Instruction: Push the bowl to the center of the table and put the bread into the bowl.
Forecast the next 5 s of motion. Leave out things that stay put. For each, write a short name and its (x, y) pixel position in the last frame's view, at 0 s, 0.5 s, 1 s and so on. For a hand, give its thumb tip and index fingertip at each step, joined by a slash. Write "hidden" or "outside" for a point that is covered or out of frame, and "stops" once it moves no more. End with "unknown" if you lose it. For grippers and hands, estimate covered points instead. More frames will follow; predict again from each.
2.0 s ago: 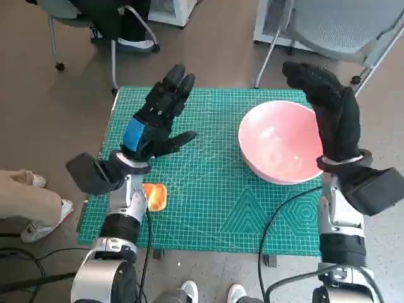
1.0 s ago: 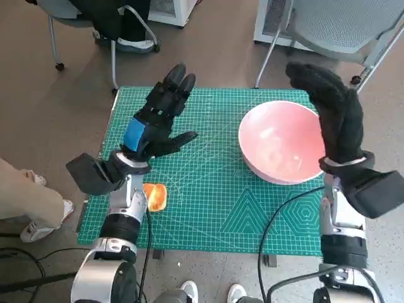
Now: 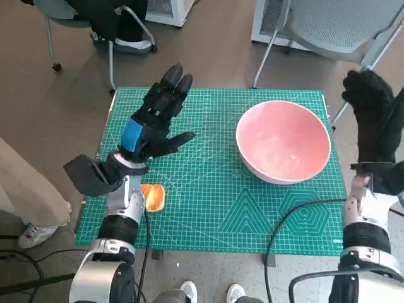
pink bowl: (285, 143) (285, 143) (285, 143) (285, 143) (285, 143) (285, 143) (280, 143) (274, 143) (263, 144) (250, 145) (241, 146)
left robot hand: (193, 134)/(189, 76) (190, 134)/(186, 77) (186, 135)/(184, 78) (183, 135)/(181, 78) (181, 135)/(177, 79) (179, 136)/(174, 80) (178, 135)/(173, 79) (177, 135)/(172, 78) stops
right robot hand: (403, 90)/(350, 73) (401, 95)/(354, 82) (398, 100)/(358, 91) (395, 105)/(360, 98) (392, 109)/(358, 103) (389, 112)/(355, 107) (377, 114)/(345, 110) (365, 116)/(334, 112) (350, 116)/(319, 112) (334, 115)/(304, 112) (322, 113)/(293, 111)

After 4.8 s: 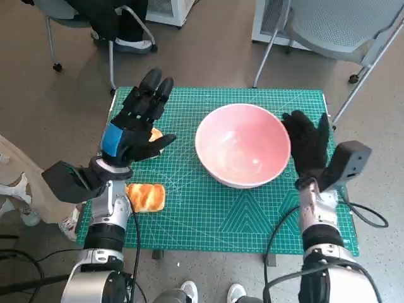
pink bowl: (243, 146) (237, 147) (232, 148) stops
left robot hand: (175, 136)/(170, 79) (175, 136)/(169, 79) (174, 135)/(169, 78) (174, 136)/(168, 79) (171, 138)/(166, 79) (167, 141)/(163, 79) (148, 162)/(151, 94) (129, 182)/(139, 109) (112, 211)/(138, 136) (101, 236)/(144, 164) (106, 232)/(150, 162)
right robot hand: (325, 114)/(296, 112) (318, 111)/(289, 110) (310, 109)/(282, 107) (319, 104)/(290, 102) (331, 94)/(296, 83) (321, 94)/(274, 69) (321, 95)/(273, 69) (321, 95)/(271, 68) (318, 95)/(268, 69) stops

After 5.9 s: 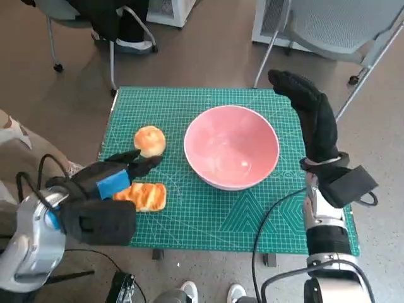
long ridged bread: (140, 197) (140, 197) (140, 197) (140, 197) (140, 197) (140, 197) (141, 196) (142, 193) (143, 185) stops
left robot hand: (114, 223)/(161, 159) (118, 221)/(163, 161) (123, 218)/(165, 162) (126, 217)/(166, 165) (129, 217)/(167, 168) (132, 215)/(165, 171) (133, 213)/(164, 172) (135, 209)/(163, 171) (136, 202)/(160, 169) stops
right robot hand: (323, 95)/(270, 72) (325, 95)/(271, 73) (326, 96)/(273, 74) (326, 97)/(274, 75) (326, 97)/(275, 76) (327, 98)/(275, 77) (328, 98)/(275, 77) stops

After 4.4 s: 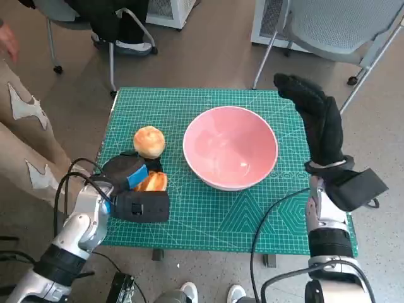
long ridged bread: (142, 184) (142, 186) (141, 185) (143, 156) (161, 143) (179, 131) (204, 121) (230, 112) (237, 110) (229, 120) (218, 157)
left robot hand: (136, 202)/(160, 169) (136, 203)/(160, 171) (135, 203)/(160, 169) (140, 177)/(163, 136) (157, 164)/(183, 125) (174, 152)/(204, 113) (198, 142)/(227, 106) (225, 131)/(251, 100) (232, 129)/(258, 100) (226, 134)/(256, 100) (227, 137)/(259, 88)
right robot hand: (331, 98)/(276, 76) (331, 98)/(275, 76) (330, 98)/(275, 77) (328, 98)/(274, 77) (327, 98)/(273, 77) (327, 97)/(272, 76) (330, 99)/(276, 78) (334, 103)/(281, 80) (335, 104)/(283, 81) (334, 104)/(282, 81) (328, 106)/(278, 85)

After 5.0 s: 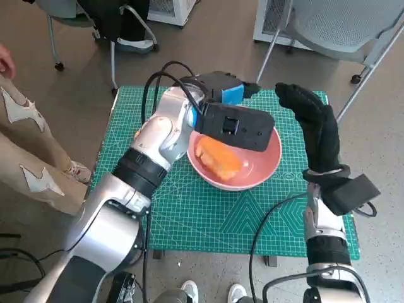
long ridged bread: (218, 157) (223, 158) (236, 149) (243, 149) stops
left robot hand: (227, 137)/(259, 88) (217, 134)/(254, 81) (178, 131)/(216, 66) (138, 130)/(165, 68) (138, 141)/(166, 82) (138, 151)/(166, 96) (139, 159)/(167, 108) (145, 157)/(167, 112) (146, 154)/(165, 111) (145, 156)/(162, 114) (142, 159)/(160, 119)
right robot hand: (328, 106)/(278, 85) (327, 104)/(277, 83) (325, 104)/(275, 83) (324, 102)/(272, 81) (322, 101)/(270, 82) (320, 101)/(268, 83) (320, 100)/(267, 83) (325, 99)/(271, 81) (328, 102)/(275, 84) (331, 102)/(278, 81) (334, 103)/(281, 83)

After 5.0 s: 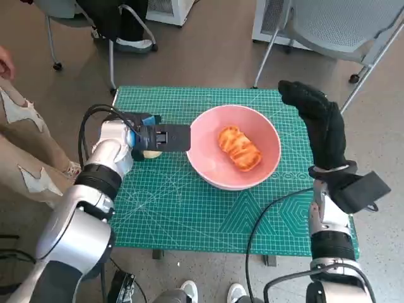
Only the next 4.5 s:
round bread bun: (150, 142) (151, 143) (156, 148) (162, 153) (160, 148) (158, 151) (157, 151) stops
left robot hand: (142, 159)/(160, 119) (143, 163)/(162, 124) (146, 163)/(166, 123) (154, 163)/(171, 119) (148, 156)/(169, 122) (146, 156)/(168, 128) (145, 156)/(167, 129) (144, 155)/(166, 130) (143, 155)/(165, 130) (141, 156)/(163, 133)
right robot hand: (334, 103)/(281, 83) (335, 105)/(282, 84) (339, 108)/(285, 86) (343, 112)/(290, 89) (348, 113)/(294, 90) stops

